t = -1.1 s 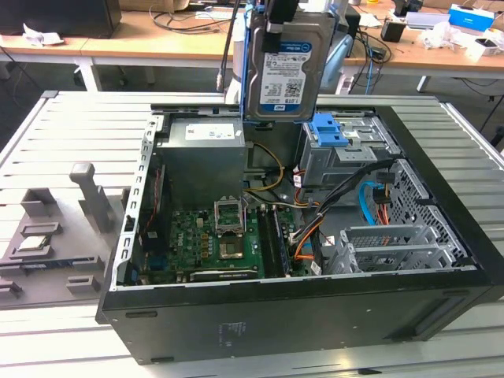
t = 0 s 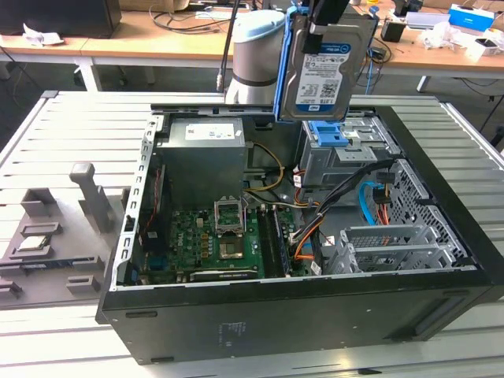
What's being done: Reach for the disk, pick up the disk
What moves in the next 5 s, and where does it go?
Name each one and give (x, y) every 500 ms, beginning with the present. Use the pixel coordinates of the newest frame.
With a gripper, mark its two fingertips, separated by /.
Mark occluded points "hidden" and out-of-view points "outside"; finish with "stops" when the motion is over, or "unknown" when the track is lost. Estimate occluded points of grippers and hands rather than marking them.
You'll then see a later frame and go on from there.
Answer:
hard disk in blue caddy: (324, 66) (330, 67) (337, 68) (340, 74) (343, 78) (346, 84) (349, 88) (351, 91) (353, 94) (364, 106) (375, 118)
black Robotiq gripper: (311, 54)/(310, 46) (318, 54)/(316, 46) (325, 54)/(323, 46) (328, 61)/(326, 53) (331, 66)/(329, 57) (335, 72)/(332, 64) (337, 76)/(335, 67) (339, 79)/(337, 70) (341, 82)/(339, 73) (352, 95)/(349, 85) (363, 107)/(359, 97)

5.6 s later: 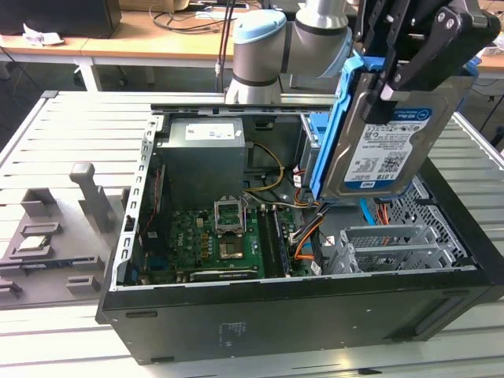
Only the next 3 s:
hard disk in blue caddy: (389, 133) (394, 153) (391, 164) (404, 170) (415, 176) (423, 182) (428, 185)
black Robotiq gripper: (376, 123)/(372, 112) (380, 146)/(376, 134) (379, 159)/(374, 146) (394, 165)/(388, 152) (406, 171)/(401, 159) (416, 178)/(410, 166) (421, 183)/(415, 170)

